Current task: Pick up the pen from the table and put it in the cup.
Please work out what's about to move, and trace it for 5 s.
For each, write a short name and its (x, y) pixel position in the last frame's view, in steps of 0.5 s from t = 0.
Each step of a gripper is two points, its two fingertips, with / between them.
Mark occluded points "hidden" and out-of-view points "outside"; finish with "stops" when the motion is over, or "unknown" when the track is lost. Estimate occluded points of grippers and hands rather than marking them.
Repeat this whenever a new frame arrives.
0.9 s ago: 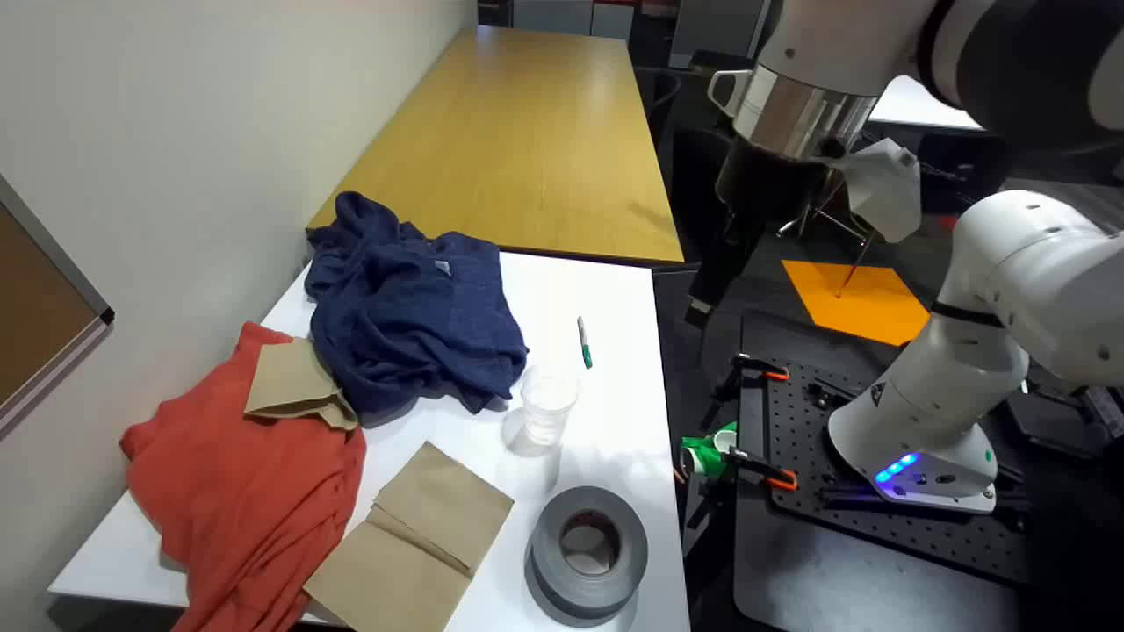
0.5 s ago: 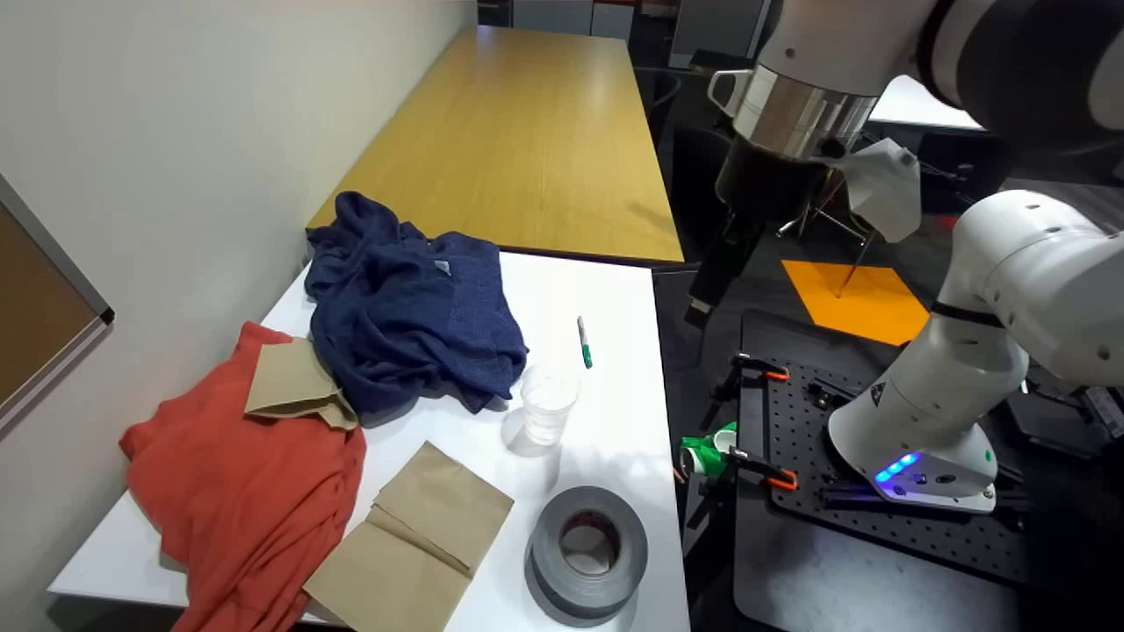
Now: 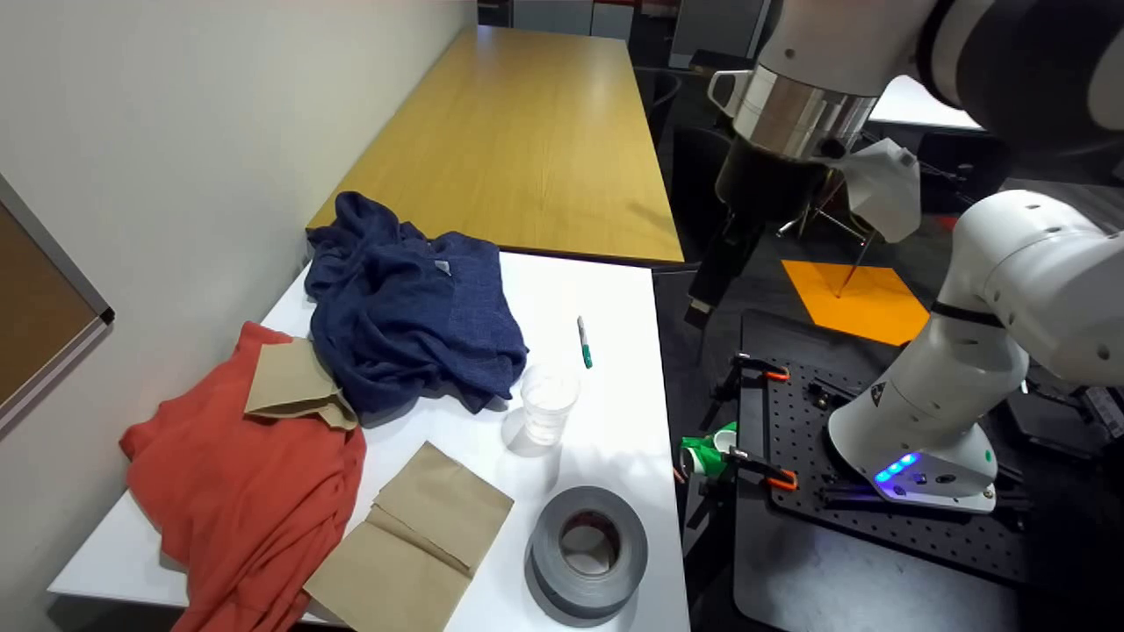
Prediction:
gripper: (717, 280)/(692, 321) (697, 271)/(667, 307) (653, 265)/(614, 289) (635, 274)/(591, 287) (618, 284)/(573, 293) (609, 294)/(564, 300) (606, 308)/(562, 313) (605, 321)/(563, 325) (604, 325)/(565, 329) (590, 328)/(575, 330) (582, 326)/(576, 326)

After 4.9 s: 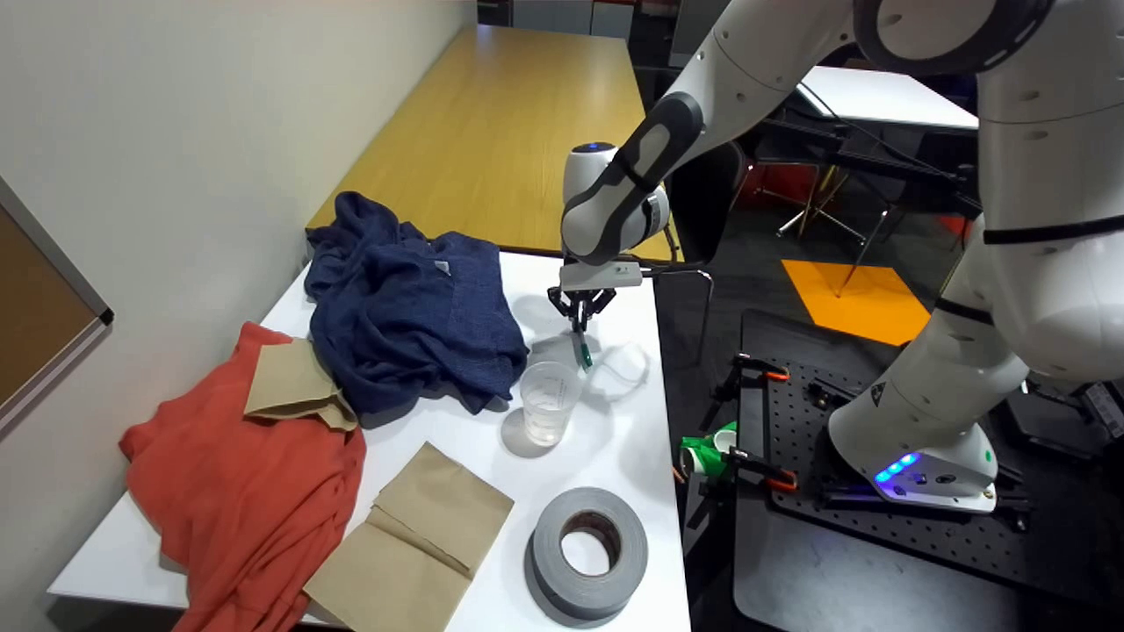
green pen: (581, 342) (583, 319) (588, 290) (593, 294) (593, 308) (587, 324) (559, 344) (536, 355) (534, 365) (543, 378) (551, 391)
gripper: (583, 327)/(577, 328) (584, 304)/(578, 304) (588, 269)/(580, 269) (593, 269)/(585, 270) (595, 290)/(587, 292) (583, 304)/(576, 307) (554, 327)/(546, 330) (529, 337)/(521, 340) (530, 347)/(522, 351) (545, 341)/(508, 360) (554, 318)/(496, 339)

